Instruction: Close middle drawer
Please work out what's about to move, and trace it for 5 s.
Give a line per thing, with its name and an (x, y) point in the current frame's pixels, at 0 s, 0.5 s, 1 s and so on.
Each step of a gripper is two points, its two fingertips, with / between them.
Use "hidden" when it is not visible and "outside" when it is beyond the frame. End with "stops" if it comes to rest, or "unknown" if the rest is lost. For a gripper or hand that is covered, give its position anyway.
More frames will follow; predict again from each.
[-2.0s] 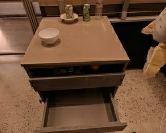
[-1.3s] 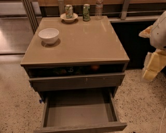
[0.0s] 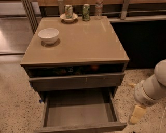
robot gripper: (129, 84)/(131, 123) (126, 100)/(131, 132) (124, 108)/(128, 132) (122, 111)/(126, 132) (121, 113)/(125, 132) (121, 118)/(125, 132) (124, 126)/(127, 132) (125, 131)/(127, 132) (121, 132)/(122, 132) (113, 132)/(114, 132) (106, 131)/(107, 132)

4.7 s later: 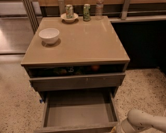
gray wooden drawer: (80, 110) (80, 110) (80, 108) (79, 104) (79, 100) (79, 97) (78, 94) (78, 91) stops
robot gripper: (110, 132)/(111, 132) (104, 131)/(105, 132) (98, 127)/(99, 129) (94, 122)/(95, 125) (92, 119)/(93, 121) (91, 114)/(92, 116) (89, 109)/(90, 111) (87, 104)/(88, 106) (87, 103)/(88, 105) (88, 103)/(89, 104) (88, 103)/(89, 104)

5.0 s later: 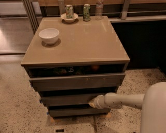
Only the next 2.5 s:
robot gripper: (88, 103)/(89, 104) (91, 102)/(92, 104) (93, 102)/(94, 104) (95, 102)/(96, 104) (97, 102)/(98, 104) (99, 102)/(100, 104)

